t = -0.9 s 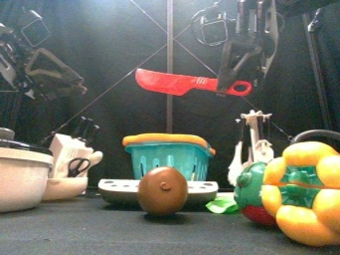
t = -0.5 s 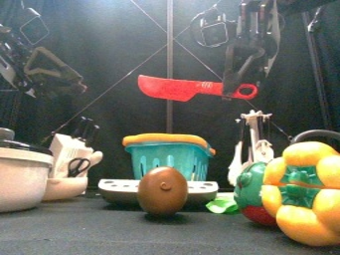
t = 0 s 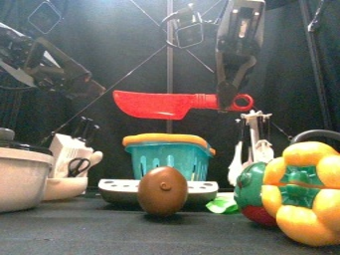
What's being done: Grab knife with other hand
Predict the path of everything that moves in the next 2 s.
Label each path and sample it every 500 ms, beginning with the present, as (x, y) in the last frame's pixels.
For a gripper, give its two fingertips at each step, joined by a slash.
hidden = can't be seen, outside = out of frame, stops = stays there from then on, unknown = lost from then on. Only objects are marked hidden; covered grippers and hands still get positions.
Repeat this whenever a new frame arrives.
red toy knife: (180, 104) (170, 108) (167, 109) (166, 112) (164, 104)
left gripper: (105, 89)/(100, 95) (112, 85)/(104, 100) (116, 98)/(109, 106) (116, 104)/(112, 108) (115, 100)/(112, 103)
right gripper: (222, 108)/(225, 111) (212, 112)/(215, 115) (207, 113)/(211, 116) (205, 118)/(208, 120) (202, 104)/(205, 107)

